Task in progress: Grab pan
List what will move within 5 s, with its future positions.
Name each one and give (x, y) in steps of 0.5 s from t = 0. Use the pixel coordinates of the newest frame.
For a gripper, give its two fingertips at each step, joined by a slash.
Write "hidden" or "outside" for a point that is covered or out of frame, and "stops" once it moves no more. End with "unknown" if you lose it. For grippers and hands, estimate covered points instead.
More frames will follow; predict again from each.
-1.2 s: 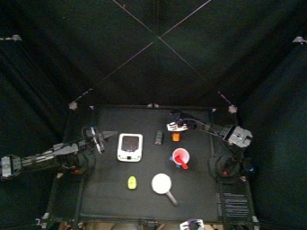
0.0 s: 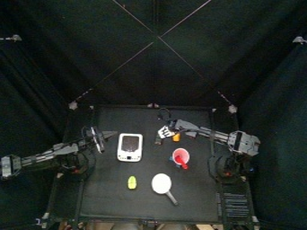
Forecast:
robot's left gripper: (116, 134)/(116, 134) (116, 134)/(116, 134) (117, 137)/(117, 137) (122, 151)/(122, 158) (135, 164)/(133, 175) (149, 167)/(147, 178) (154, 168)/(154, 178) (157, 170)/(157, 180) (158, 170)/(159, 180) (160, 171)/(160, 178) (159, 174)/(160, 175)
robot's right gripper: (161, 135)/(170, 131) (149, 149)/(155, 142) (159, 163)/(161, 153) (170, 160)/(170, 149) (174, 164)/(172, 153) (180, 166)/(178, 155) (183, 166)/(181, 154) (183, 165)/(181, 154) stops

